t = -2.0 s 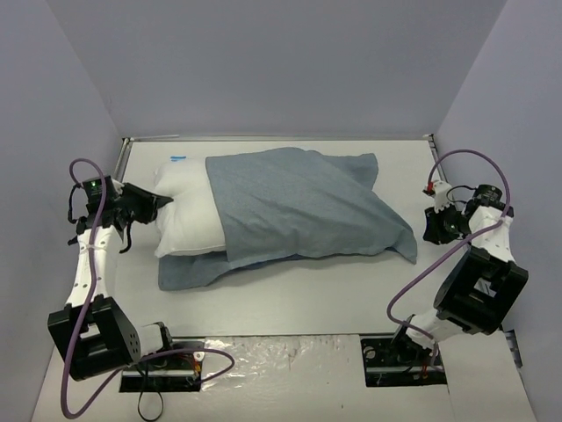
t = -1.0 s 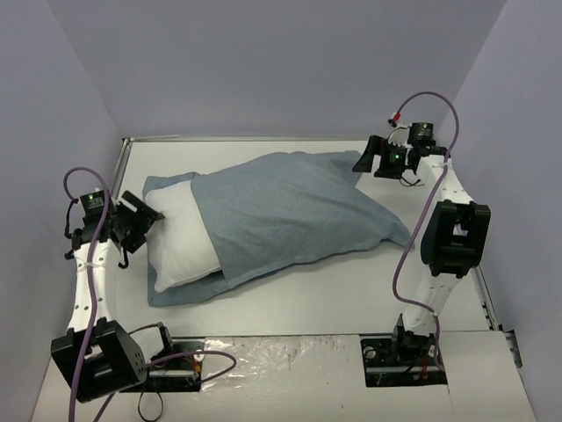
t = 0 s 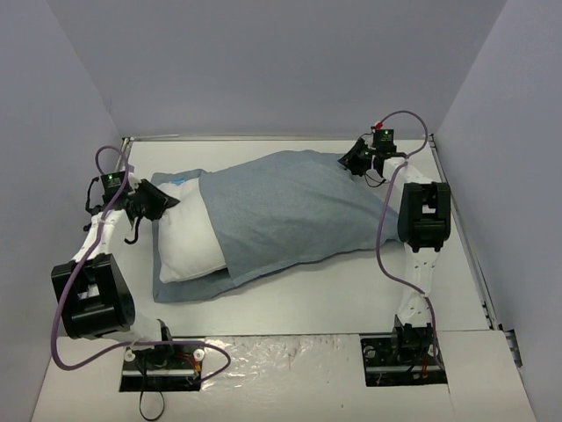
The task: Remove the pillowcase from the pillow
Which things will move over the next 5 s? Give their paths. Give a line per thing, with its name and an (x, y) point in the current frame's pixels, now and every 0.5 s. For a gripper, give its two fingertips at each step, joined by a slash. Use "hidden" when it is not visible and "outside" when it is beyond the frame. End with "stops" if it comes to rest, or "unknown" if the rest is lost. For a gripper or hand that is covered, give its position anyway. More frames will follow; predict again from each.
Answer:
white pillow: (256, 214) (256, 201) (222, 185) (203, 162) (200, 161) (200, 160) (190, 152) (181, 154) (165, 158) (135, 157) (145, 163)
blue-grey pillowcase: (284, 216) (297, 207) (284, 209) (287, 201) (302, 203) (316, 206) (313, 204) (309, 204) (307, 207) (311, 217) (305, 220)
robot's left gripper: (178, 205)/(179, 202) (172, 179)/(173, 177) (151, 131)/(152, 130) (127, 97)/(127, 95) (121, 98)/(122, 96) (117, 96)/(118, 94) (102, 79)/(103, 77) (105, 100)/(106, 98) (82, 86)/(84, 84) (60, 80)/(62, 78) (90, 86)/(91, 84)
robot's right gripper: (335, 166)/(336, 167) (371, 154)/(372, 154) (395, 178)/(396, 178) (402, 190)/(403, 189) (422, 191)/(424, 191) (431, 200)/(433, 200) (430, 202)/(432, 202) (431, 194)/(433, 193) (428, 189)/(430, 189) (437, 193)/(439, 192) (412, 193)/(413, 193)

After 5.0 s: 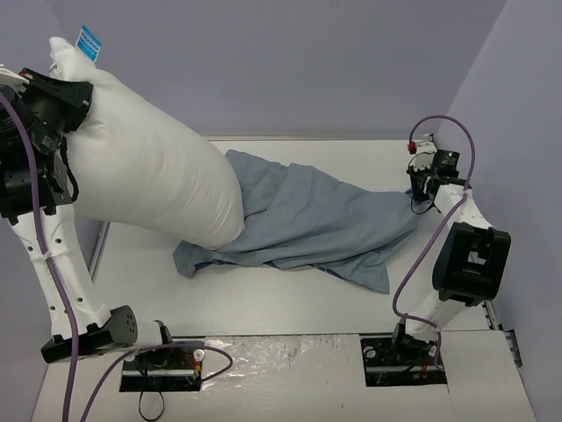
white pillow: (145, 162) (147, 181) (147, 182) (151, 186) (162, 188) (188, 189) (201, 199) (214, 209) stops
blue-grey pillowcase: (305, 220) (307, 222) (309, 223) (316, 221) (329, 212) (338, 172) (364, 156) (387, 143) (368, 206) (365, 217) (365, 217)
robot's left gripper: (89, 85)/(90, 83) (87, 114)/(89, 112) (84, 116)/(85, 114) (81, 126)/(83, 124) (83, 133)/(84, 131) (99, 163)/(101, 161) (104, 189)/(106, 187) (123, 215)/(125, 214) (131, 232)/(141, 220) (112, 221)/(135, 194) (196, 188)/(223, 181)
robot's right gripper: (414, 193)/(415, 193) (383, 199)/(407, 184) (301, 250)/(299, 219) (300, 237)/(303, 222) (317, 201)/(317, 200) (328, 107)/(329, 106) (367, 79)/(368, 78) (400, 58)/(401, 57) (359, 182)/(361, 182) (364, 202)/(388, 193) (401, 165)/(439, 156)

